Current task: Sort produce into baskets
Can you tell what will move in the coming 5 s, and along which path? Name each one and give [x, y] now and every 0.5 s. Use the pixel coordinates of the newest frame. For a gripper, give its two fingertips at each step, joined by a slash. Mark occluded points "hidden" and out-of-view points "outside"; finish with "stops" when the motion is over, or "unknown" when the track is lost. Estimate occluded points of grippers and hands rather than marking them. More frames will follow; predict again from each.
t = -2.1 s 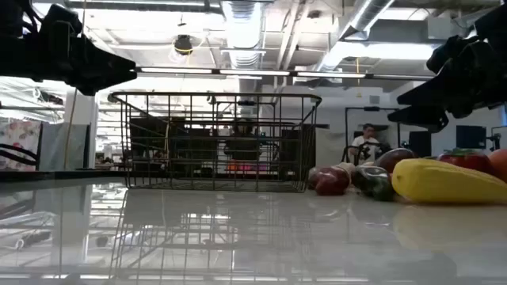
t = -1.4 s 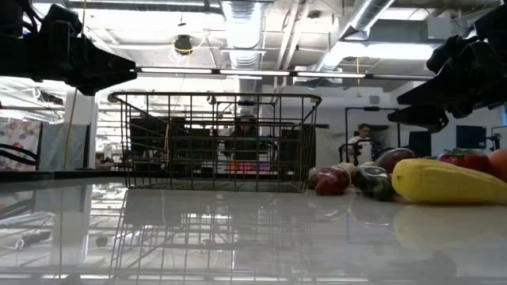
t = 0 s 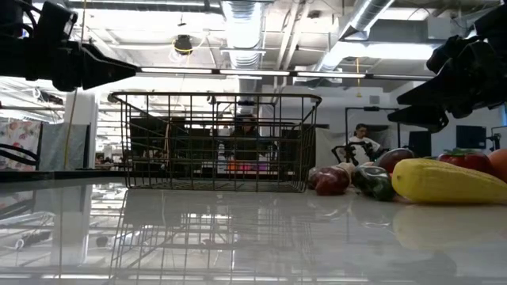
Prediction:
yellow corn cob: [450, 181] [450, 181] [450, 181] [450, 181] [450, 181] [450, 181] [450, 181] [450, 181] [449, 181] [447, 181] [443, 168]
robot's left gripper: [137, 71]/[136, 75] [138, 75]/[135, 65] [136, 81]/[137, 67] [143, 51]/[143, 35] [238, 30]/[234, 12] [324, 49]/[324, 32] [394, 73]/[406, 60] [448, 133]/[476, 131] [419, 154]/[440, 165] [407, 164]/[425, 178] [417, 165]/[427, 171]
robot's right gripper: [398, 101]/[388, 119] [397, 100]/[389, 120] [386, 94]/[387, 119] [389, 75]/[385, 102] [391, 70]/[387, 96] [398, 49]/[400, 64] [406, 36]/[406, 53] [410, 30]/[410, 47] stops

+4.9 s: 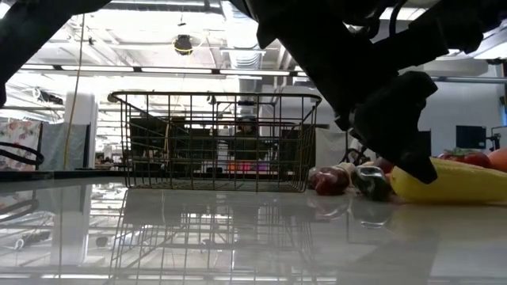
yellow corn cob: [449, 180] [416, 117] [367, 99] [307, 112] [247, 126] [225, 153] [217, 172] stops
orange carrot: [422, 180] [422, 180] [422, 180] [422, 180] [422, 180] [422, 180] [422, 180] [422, 180] [422, 180] [420, 179] [409, 130]
wire basket: [215, 142] [215, 142] [212, 142] [206, 141] [199, 141] stops
robot's left gripper: [414, 164]/[427, 173] [393, 116]/[398, 115] [316, 74]/[315, 70] [279, 61]/[279, 58] [225, 106]/[224, 102] [241, 83]/[242, 74] [266, 33]/[261, 14] [231, 29]/[228, 13] [229, 24]/[231, 1] [229, 24]/outside [250, 36]/[256, 14]
robot's right gripper: [410, 27]/[409, 46] [414, 5]/[411, 28] outside/[423, 13] outside/[423, 13] outside/[423, 14] outside/[422, 15] [371, 69]/[375, 88] [419, 149]/[427, 155] [444, 185]/[451, 179] [434, 184]/[439, 178] [448, 134]/[446, 133]

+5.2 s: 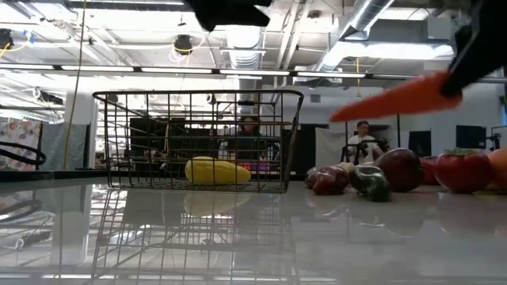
orange carrot: [402, 97] [348, 55] [318, 38] [305, 40] [279, 57] [245, 86] [221, 149] [182, 174] stops
dark green cucumber: [369, 182] [369, 182] [369, 182] [369, 182] [369, 182] [369, 182] [369, 182] [369, 182] [377, 180] [413, 183] [419, 182]
robot's left gripper: [269, 22]/[272, 5] [295, 16]/[297, 0] [299, 57]/[302, 56] [300, 54]/[301, 53] [267, 64]/[269, 64] [228, 92]/[230, 93] [213, 115]/[216, 114] [212, 84]/[219, 81] [209, 54]/[215, 46] stops
robot's right gripper: [441, 93]/[432, 97] [389, 51]/[376, 59] [368, 29]/[356, 40] [358, 33]/[347, 48] outside/[372, 9] [392, 46]/[392, 52] [395, 93]/[394, 107] [352, 148]/[368, 152] [351, 175]/[374, 175] [419, 173]/[418, 162] [404, 157]/[404, 147]

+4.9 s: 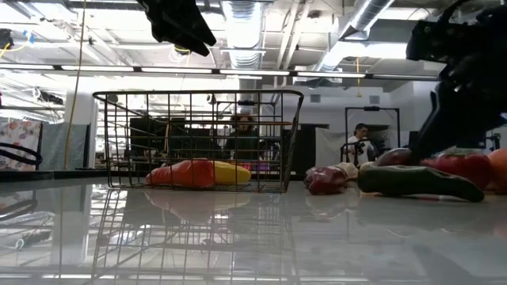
dark green cucumber: [419, 182] [419, 182] [419, 182] [416, 175] [407, 143] [398, 94] [377, 53] [369, 49] [368, 49] [274, 28] [253, 84]
robot's left gripper: [209, 54]/[215, 45] [209, 54]/[215, 46] [209, 54]/[215, 45] [210, 53]/[215, 43] [252, 58]/[253, 44] [312, 67]/[318, 61] [336, 41]/[345, 31] [336, 65]/[344, 61] [339, 62]/[343, 60] [264, 42]/[265, 38] [215, 102]/[219, 102]
robot's right gripper: [411, 157]/[411, 149] [410, 183]/[413, 164] [411, 198]/[415, 187] [414, 196]/[415, 186] [395, 152]/[393, 144] [395, 108]/[393, 103] [374, 65]/[371, 67] [364, 62]/[362, 63] [356, 52]/[354, 59] [384, 9]/[381, 24] [393, 51]/[392, 60]

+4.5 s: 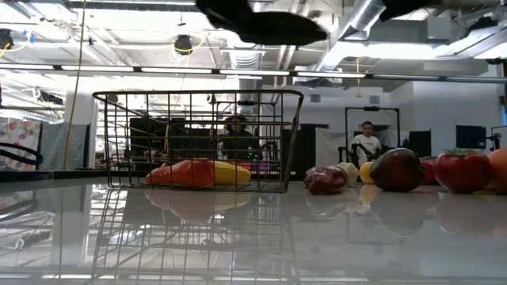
dark green cucumber: [274, 28] [253, 84] [233, 140] [220, 174] stops
dark red mango: [397, 169] [397, 169] [397, 169] [397, 169] [397, 169] [397, 169] [397, 169] [396, 169] [384, 160] [327, 112] [281, 96]
robot's left gripper: [264, 42]/[265, 38] [215, 102]/[219, 102] [235, 74]/[244, 71] [253, 39]/[258, 35] [264, 3]/outside [262, 10]/outside outside outside outside outside [188, 2]/outside
robot's right gripper: [384, 9]/[381, 24] [393, 51]/[392, 60] [392, 117]/[394, 114] [400, 139]/[397, 137] [378, 123]/[373, 124] [385, 135]/[378, 135] [383, 145]/[379, 143] [393, 168]/[392, 165] [390, 174]/[387, 170] [329, 118]/[333, 112] [270, 85]/[282, 85]

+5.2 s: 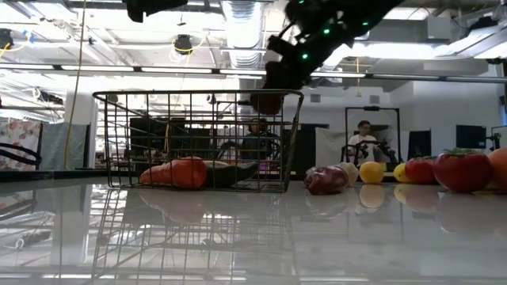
dark red mango: [267, 101] [258, 162] [259, 164] [260, 166] [260, 166] [260, 166] [260, 166] [252, 166] stops
small green fruit: hidden hidden hidden hidden hidden [307, 114] [274, 153] [269, 171] stops
robot's left gripper: [188, 1]/outside [185, 8]/outside stops
robot's right gripper: [258, 100]/[270, 99] [269, 95]/[281, 96] [326, 139]/[336, 139] [336, 177]/[344, 173] [332, 174]/[337, 171] [299, 111]/[306, 110] [258, 106]/[267, 108] [309, 101]/[318, 103] [364, 151]/[381, 150] [356, 173]/[375, 172] [349, 173]/[365, 171]

